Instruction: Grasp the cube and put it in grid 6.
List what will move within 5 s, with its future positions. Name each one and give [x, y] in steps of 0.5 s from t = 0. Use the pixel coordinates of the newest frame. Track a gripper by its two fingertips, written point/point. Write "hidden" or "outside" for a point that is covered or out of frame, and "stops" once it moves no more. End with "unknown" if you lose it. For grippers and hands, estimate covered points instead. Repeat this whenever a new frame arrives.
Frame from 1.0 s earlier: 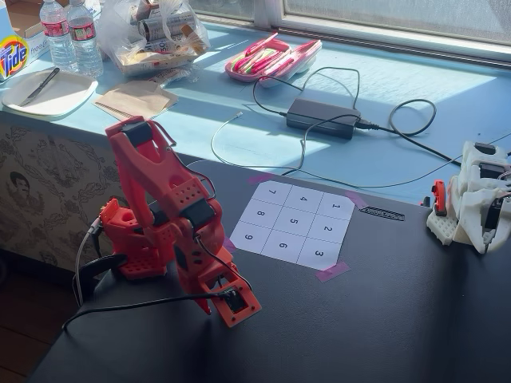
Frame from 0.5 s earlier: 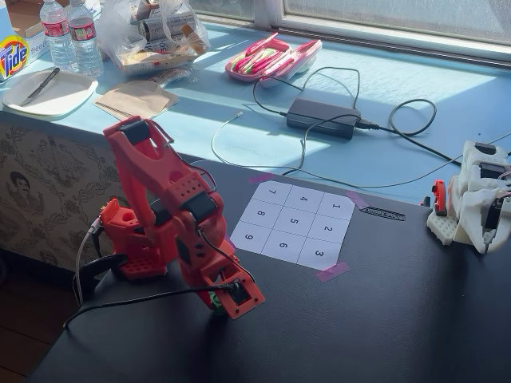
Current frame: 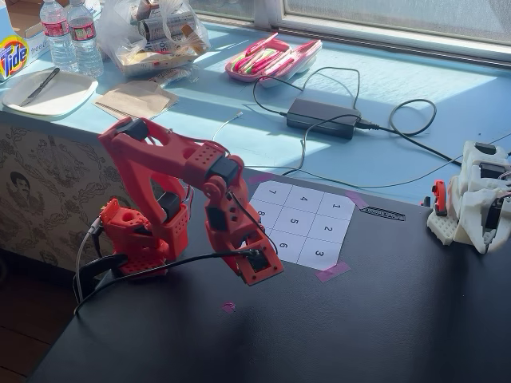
green cube: hidden hidden [275, 237] [277, 243] [277, 244] [277, 243] [274, 240] [269, 248] [266, 246] [270, 243] [276, 241]
red robot gripper: [240, 276]/[257, 271] [255, 257]/[272, 252] [266, 245]/[282, 238] [269, 247]/[285, 240] [269, 248]/[285, 241] [269, 247]/[285, 240] [266, 244]/[283, 238] [261, 252]/[278, 247] [258, 251]/[274, 243] [262, 247]/[281, 236] [269, 243]/[291, 228]

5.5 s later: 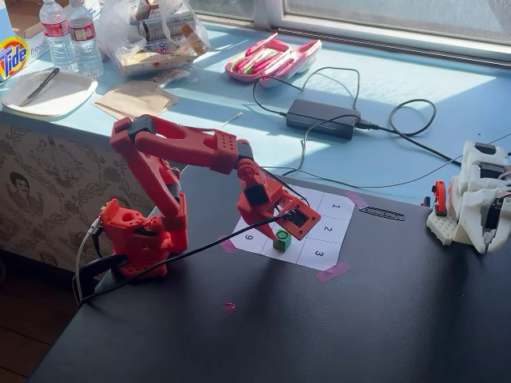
red robot gripper: [275, 239]/[300, 221] [275, 258]/[301, 236] [254, 279]/[279, 265] [236, 287]/[260, 280] [234, 287]/[258, 280] [234, 288]/[257, 281] [233, 289]/[254, 283] stops

